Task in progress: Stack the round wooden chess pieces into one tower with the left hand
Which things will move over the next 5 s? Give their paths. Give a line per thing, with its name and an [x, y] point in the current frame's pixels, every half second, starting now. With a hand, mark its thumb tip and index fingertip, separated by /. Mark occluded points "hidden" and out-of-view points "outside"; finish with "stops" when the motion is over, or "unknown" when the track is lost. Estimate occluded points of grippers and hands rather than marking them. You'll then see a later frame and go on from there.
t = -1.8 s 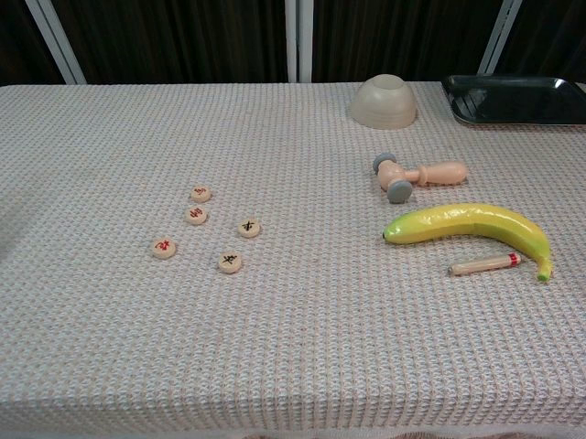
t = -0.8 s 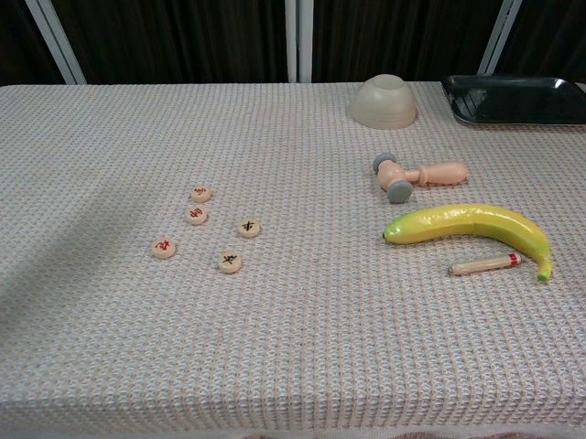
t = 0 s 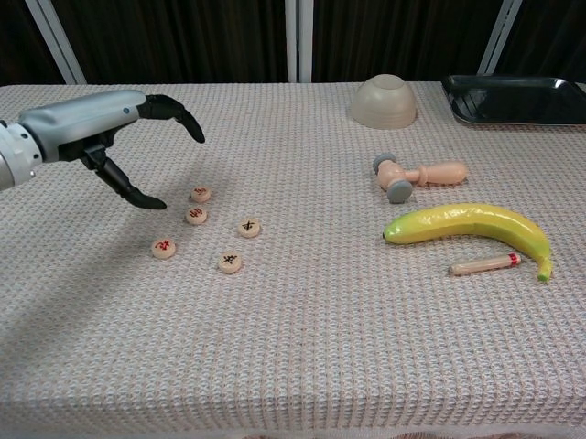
wooden chess piece with red character: [196, 216] [196, 216] [196, 216] [195, 217] [199, 220] [198, 200] [198, 188] [198, 189] [198, 189] [198, 189] hidden
left robot hand: [165, 207]/[202, 141] [173, 237]/[204, 189] [182, 234]/[205, 201] [186, 224]/[200, 206] [190, 227]/[203, 210] [189, 207]/[200, 190] [190, 195]/[200, 178] [190, 196]/[206, 174] [187, 186]/[211, 157] [215, 222]/[242, 193] [228, 239]/[254, 212]

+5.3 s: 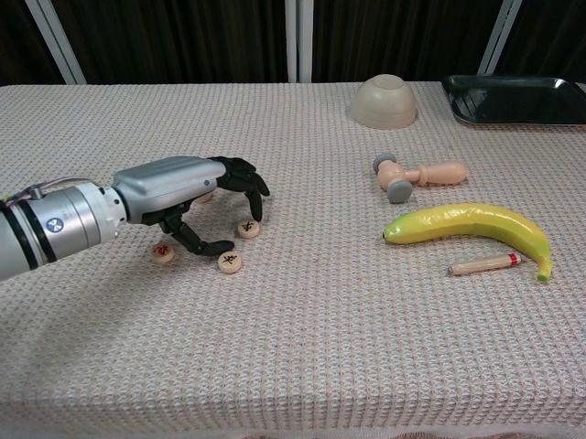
wooden chess piece with black character: [248, 229] [244, 230] [234, 218] [213, 171] [200, 179] [196, 181] stops
left robot hand: [233, 244]/[257, 219] [237, 243]/[255, 224] [229, 228]/[242, 210] [209, 182]/[220, 164] [196, 189]/[206, 172] [193, 191]/[203, 174] [192, 194]/[203, 177] [188, 190]/[202, 172] [160, 188]/[181, 162] [114, 229]/[137, 196] [129, 261]/[151, 229]

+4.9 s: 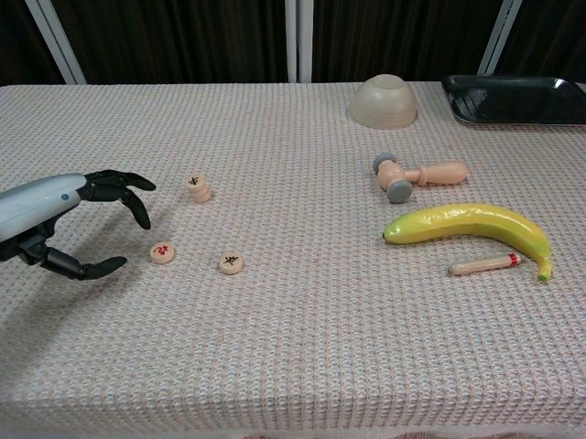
wooden chess piece with red character: [162, 252] [162, 252] [162, 252] [162, 253] [163, 256] [157, 250] [145, 214] [159, 180] [183, 171] [189, 177] [192, 178]
left robot hand: [125, 260]/[147, 228] [143, 266]/[164, 235] [154, 270]/[173, 241] [156, 269]/[172, 246] [155, 268]/[168, 247] [150, 262]/[160, 239] [138, 226]/[147, 203] [153, 190]/[160, 170] [177, 180]/[183, 161] [182, 187]/[189, 168] [186, 187]/[192, 169]

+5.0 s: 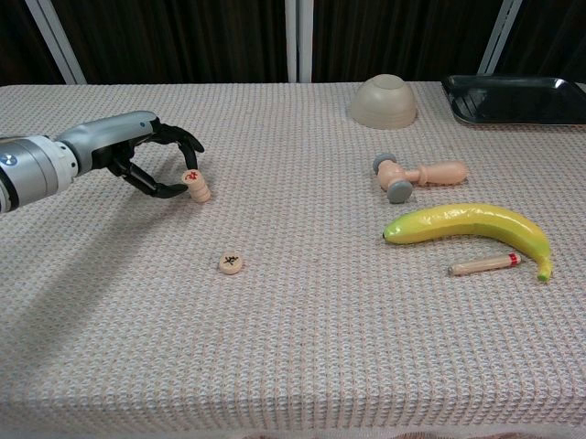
left robot hand: [186, 187]/[192, 169] [185, 184]/[195, 168] [186, 184]/[204, 158] [192, 177]/[212, 143] [191, 181]/[210, 147] [191, 183]/[210, 150] [203, 188]/[228, 151] [206, 266]/[244, 224] [211, 290]/[244, 253] [213, 284]/[239, 253] [213, 290]/[237, 262]

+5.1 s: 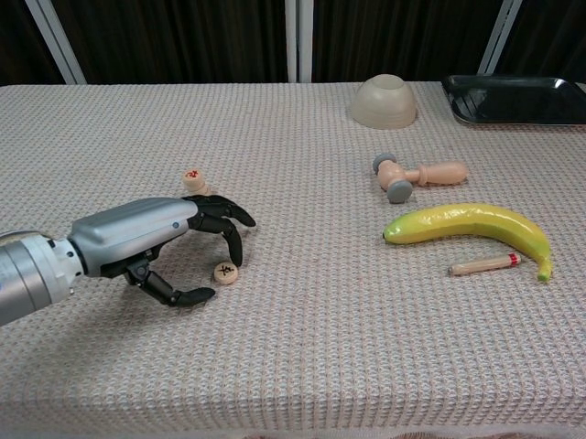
wooden chess piece with black character: [226, 273] [221, 279] [197, 230] [156, 161] [168, 157] [186, 162] [191, 166] [190, 168] stops
left robot hand: [213, 292]/[237, 264] [216, 292]/[232, 270] [191, 243]/[208, 219] [152, 171]/[164, 152] [165, 166]/[174, 148] [183, 171]/[192, 154] [189, 174]/[197, 157] [186, 177]/[194, 160] [188, 178]/[195, 161] [187, 180]/[196, 163] [184, 178]/[199, 155]

